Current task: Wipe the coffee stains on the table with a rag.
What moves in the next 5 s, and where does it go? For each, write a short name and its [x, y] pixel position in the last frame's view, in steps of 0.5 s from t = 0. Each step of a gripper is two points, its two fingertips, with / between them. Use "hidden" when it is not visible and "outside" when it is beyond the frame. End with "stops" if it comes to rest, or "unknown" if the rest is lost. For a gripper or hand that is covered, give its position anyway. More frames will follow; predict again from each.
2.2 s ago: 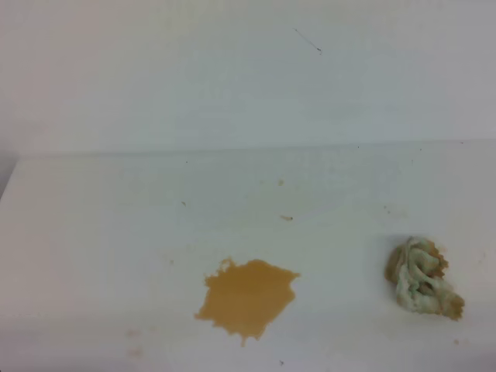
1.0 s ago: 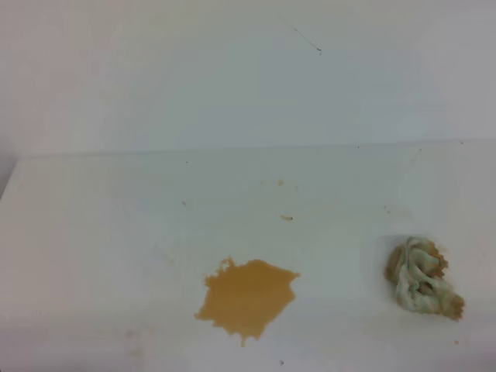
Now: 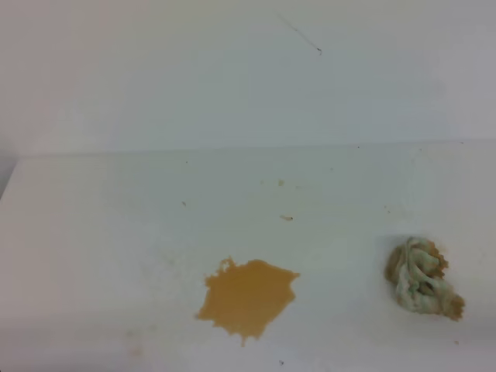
stained pale green rag: [422, 278] [422, 278] [422, 278] [422, 278] [422, 278] [422, 279] [423, 281] [400, 270] [289, 251] [207, 296] [242, 291]
robot's right gripper: outside outside outside outside [484, 203]/[487, 202] [420, 242]/[453, 230] [399, 251]/[441, 239] [387, 251]/[401, 248] [264, 203]/[268, 203] [198, 271]/[201, 270] [252, 274]/[255, 273]

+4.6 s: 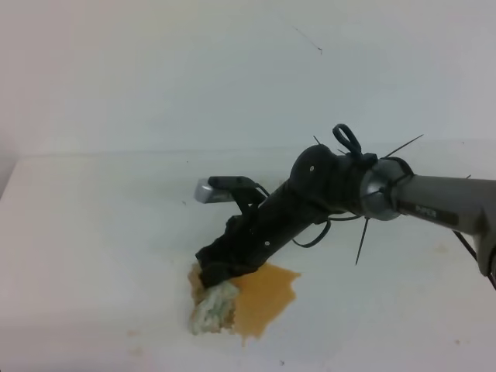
stained pale green rag: [212, 301] [250, 289] [233, 302] [222, 321] [251, 321] [291, 285] [349, 266] [422, 260] [494, 255] [494, 291] [487, 281]
robot's right gripper: [207, 279]/[210, 277] [259, 271]/[262, 270] [241, 250]/[244, 248] [197, 295]/[199, 293] [244, 322]/[246, 320] [304, 267]/[307, 265] [312, 207]/[314, 206] [409, 103]/[413, 101] outside outside outside

